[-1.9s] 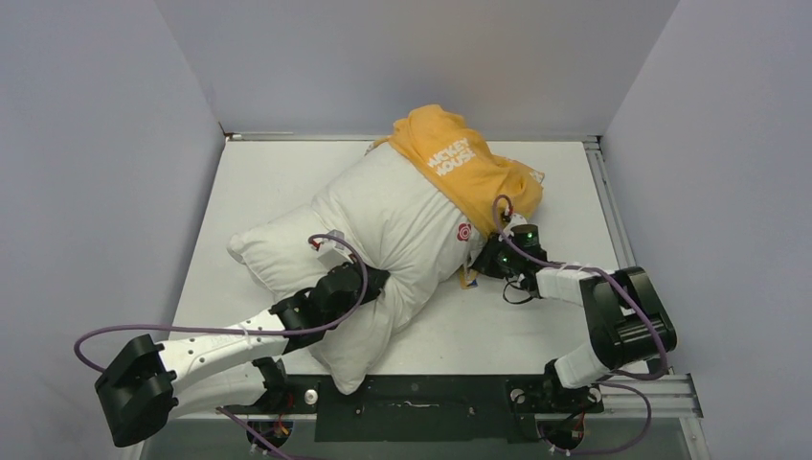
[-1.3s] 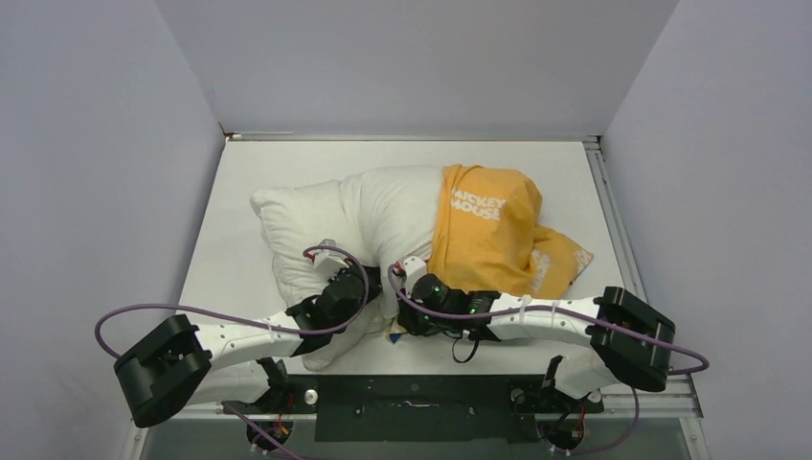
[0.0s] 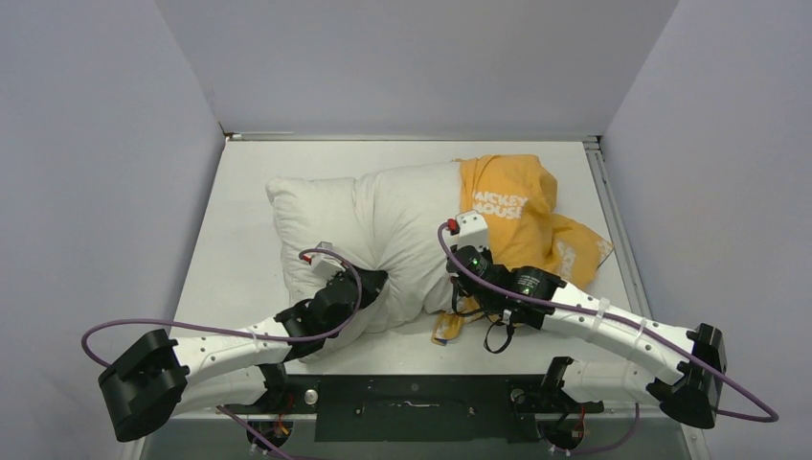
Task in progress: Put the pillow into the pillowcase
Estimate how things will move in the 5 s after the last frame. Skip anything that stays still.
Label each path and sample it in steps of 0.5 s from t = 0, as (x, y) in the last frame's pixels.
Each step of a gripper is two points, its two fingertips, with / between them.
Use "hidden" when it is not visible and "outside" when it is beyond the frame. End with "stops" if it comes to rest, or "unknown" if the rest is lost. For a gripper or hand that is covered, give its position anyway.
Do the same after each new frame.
white pillow: (387, 248) (387, 250) (387, 250) (387, 249) (388, 250) (382, 249) (374, 250) (364, 265) (376, 255) (406, 220) (406, 220)
yellow and blue Mickey Mouse pillowcase: (523, 229) (501, 248) (509, 248) (516, 248) (498, 225) (495, 198) (495, 190) (480, 233) (495, 248) (538, 216) (538, 216)
robot's left gripper: (385, 276)/(386, 274) (386, 276)/(388, 274) (390, 275)/(391, 273) (390, 277)/(392, 276) (392, 277)/(394, 276) (392, 278)/(394, 277) (363, 281)/(379, 274) (281, 286)/(314, 269) (274, 283)/(317, 271) (299, 290)/(337, 280) (310, 268)/(340, 254)
robot's right gripper: (459, 270)/(462, 269) (386, 281)/(388, 279) (410, 252)/(446, 236) (457, 195)/(490, 191) (420, 201)/(422, 200) (378, 222)/(393, 216) (409, 233)/(445, 219) (354, 320)/(384, 287) (384, 274)/(421, 255) (438, 219)/(476, 209) (452, 195)/(496, 183)

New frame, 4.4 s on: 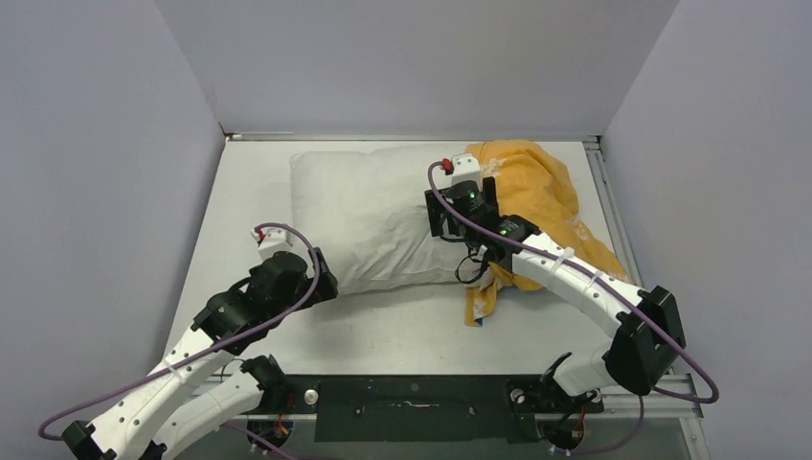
white pillow: (406, 220) (406, 220) (406, 220) (407, 219) (418, 206) (425, 204) (427, 209) (429, 208) (434, 195) (440, 175) (438, 160)
yellow and blue Mickey Mouse pillowcase: (538, 216) (538, 216) (537, 216) (534, 217) (542, 214) (554, 210) (557, 208) (557, 207) (563, 203) stops
robot's left gripper: (295, 290)/(335, 280) (311, 272)/(343, 260) (277, 266)/(293, 239) (273, 279)/(293, 253) (268, 284)/(292, 261) (297, 285)/(319, 265) (337, 282)/(355, 263) (337, 280)/(355, 261) (334, 277)/(353, 259) (339, 286)/(359, 269) (396, 293)/(418, 277)
robot's right gripper: (437, 217)/(475, 208) (462, 194)/(506, 183) (373, 256)/(403, 228) (353, 268)/(372, 246) (365, 241)/(368, 238) (412, 190)/(415, 189) (375, 260)/(406, 228) (356, 300)/(376, 264) (361, 252)/(363, 249) (382, 162)/(387, 159) (385, 133)/(390, 131)

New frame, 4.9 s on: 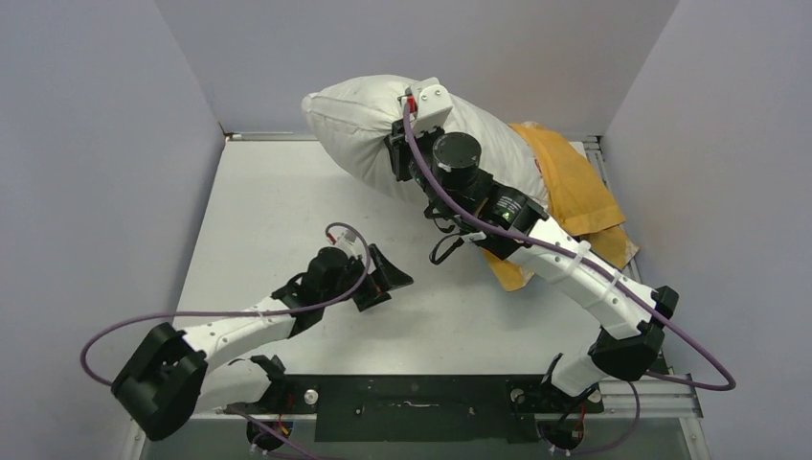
white pillow: (439, 160) (434, 155) (429, 150) (436, 140) (448, 173) (446, 226) (435, 248) (434, 257) (423, 254) (394, 232) (396, 241)
yellow and blue Mickey Mouse pillowcase: (567, 203) (559, 210) (551, 216) (515, 247) (433, 274) (352, 275) (336, 262) (328, 265) (315, 258) (291, 232) (292, 224)
robot's left gripper: (390, 294)/(412, 278) (463, 283)/(477, 262) (495, 263)/(496, 258) (452, 231)/(453, 230) (423, 169)/(425, 169) (443, 149)/(446, 149) (461, 234)/(463, 235) (442, 284)/(444, 284) (409, 256)/(412, 256) (392, 231)/(395, 231) (347, 263)/(376, 272)
robot's right gripper: (385, 134)/(390, 132) (398, 117)/(403, 116) (405, 113)/(410, 112) (432, 105)/(438, 103) (477, 102)/(483, 101) (481, 171)/(486, 171) (479, 247)/(517, 247) (508, 242)/(550, 241) (484, 263)/(527, 260) (435, 279)/(466, 280) (424, 300)/(448, 288)

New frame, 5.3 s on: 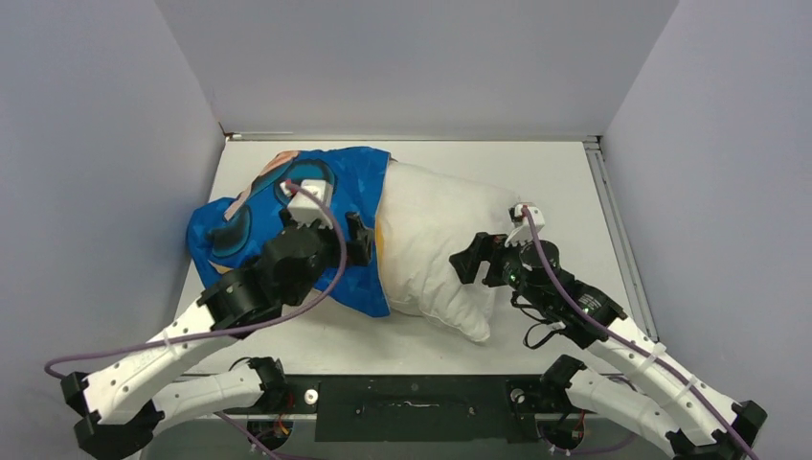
white pillow: (393, 241) (393, 241) (395, 244) (401, 256) (405, 270) (401, 275) (397, 279) (393, 281) (392, 265) (391, 248) (389, 254)
yellow and blue Mickey Mouse pillowcase: (297, 229) (299, 232) (303, 233) (336, 237) (354, 257) (343, 264) (333, 271) (325, 273) (332, 241) (340, 210) (336, 220)
robot's left gripper: (330, 226)/(372, 230) (353, 178)/(395, 185) (376, 183)/(378, 183) (473, 234)/(475, 236) (474, 255)/(479, 258) (396, 215)/(435, 226) (401, 185)/(427, 191) (449, 199)/(452, 200) (511, 237)/(514, 239) (458, 227)/(495, 253) (352, 265)/(391, 276)
robot's right gripper: (452, 257)/(485, 254) (473, 248)/(504, 253) (471, 253)/(493, 262) (465, 257)/(473, 261) (471, 260)/(478, 263) (470, 277)/(475, 277) (470, 278)/(474, 279) (467, 278)/(470, 278) (460, 276)/(462, 276) (459, 271)/(461, 271) (459, 277)/(461, 278)

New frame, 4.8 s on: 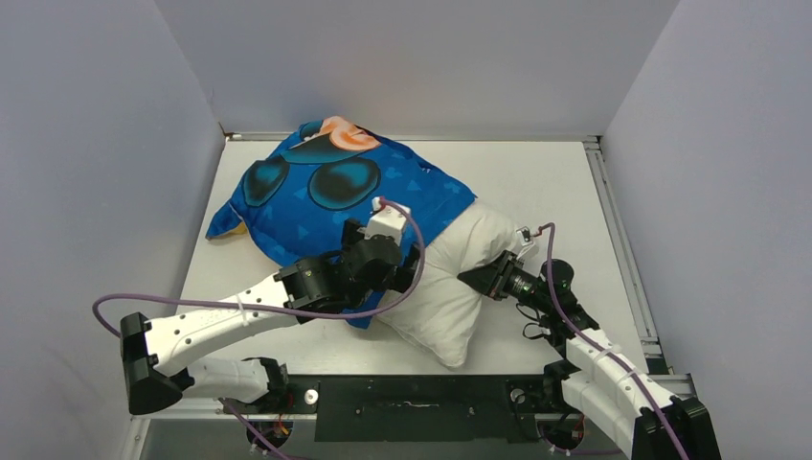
white pillow: (391, 249) (384, 266) (378, 283) (374, 287) (377, 287) (377, 284) (381, 282) (392, 264) (383, 246) stops
yellow and blue Mickey Mouse pillowcase: (339, 207) (331, 247) (322, 286) (312, 292) (312, 292) (310, 291) (312, 288) (344, 253) (337, 215) (331, 205) (332, 206)
robot's left gripper: (367, 248)/(410, 265) (381, 271)/(383, 272) (458, 331)/(461, 333) (468, 341)/(480, 355) (417, 238)/(458, 256) (398, 194)/(436, 204) (415, 204)/(418, 205) (502, 233)/(504, 234) (485, 238)/(515, 259) (375, 260)/(414, 275) (367, 273)/(379, 274)
robot's right gripper: (459, 276)/(461, 276) (460, 277)/(462, 277) (451, 277)/(453, 278) (433, 290)/(436, 290) (438, 290)/(460, 289) (461, 267)/(493, 271) (463, 248)/(483, 259) (438, 266)/(440, 268) (438, 263)/(444, 269) (457, 278)/(479, 284) (446, 300)/(463, 309)

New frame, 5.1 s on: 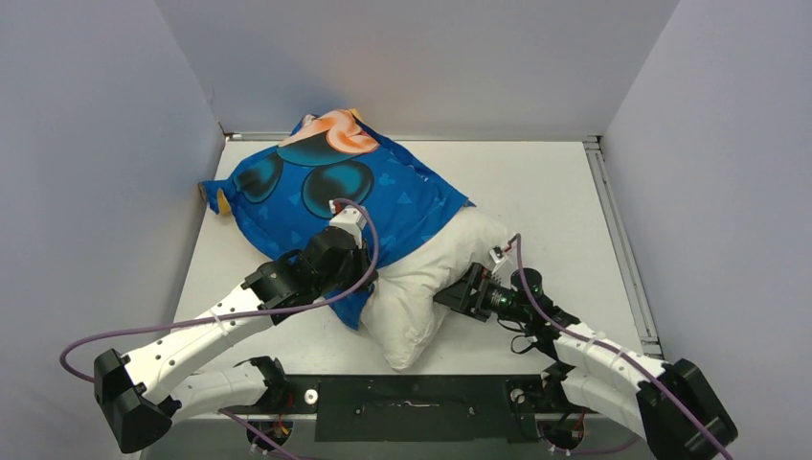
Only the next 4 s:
white pillow: (378, 243) (354, 261) (328, 285) (324, 285) (323, 281) (326, 283) (326, 284) (331, 284) (347, 280)
yellow and blue Mickey Mouse pillowcase: (332, 206) (310, 246) (281, 295) (273, 297) (265, 292) (272, 294) (272, 294) (277, 291) (301, 270)
robot's left gripper: (375, 274)/(377, 274) (404, 293)/(407, 294) (440, 347)/(442, 349) (441, 344)/(443, 346) (427, 273)/(457, 287) (380, 193)/(422, 201) (366, 203)/(392, 208) (395, 209)/(397, 209) (464, 232)/(467, 233)
robot's right gripper: (432, 297)/(449, 305) (408, 287)/(410, 288) (382, 295)/(385, 295) (369, 298)/(372, 298) (410, 284)/(430, 281) (435, 258)/(456, 264) (421, 242)/(436, 251) (407, 253)/(411, 255) (402, 259)/(404, 261)

